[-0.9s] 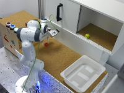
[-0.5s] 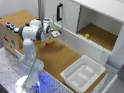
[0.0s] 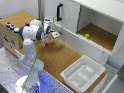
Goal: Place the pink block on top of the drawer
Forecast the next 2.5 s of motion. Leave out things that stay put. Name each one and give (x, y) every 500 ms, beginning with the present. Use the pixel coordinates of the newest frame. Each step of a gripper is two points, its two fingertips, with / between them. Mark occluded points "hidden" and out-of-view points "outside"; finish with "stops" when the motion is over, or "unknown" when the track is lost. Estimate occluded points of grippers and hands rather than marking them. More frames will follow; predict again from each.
pink block: (47, 45) (47, 44) (47, 41) (47, 38) (44, 31) (39, 24)
gripper: (50, 41)/(45, 43) (48, 42)/(45, 43) (48, 42)/(46, 43) (48, 37)/(46, 37) (46, 28)/(43, 29) (40, 22)/(38, 23)

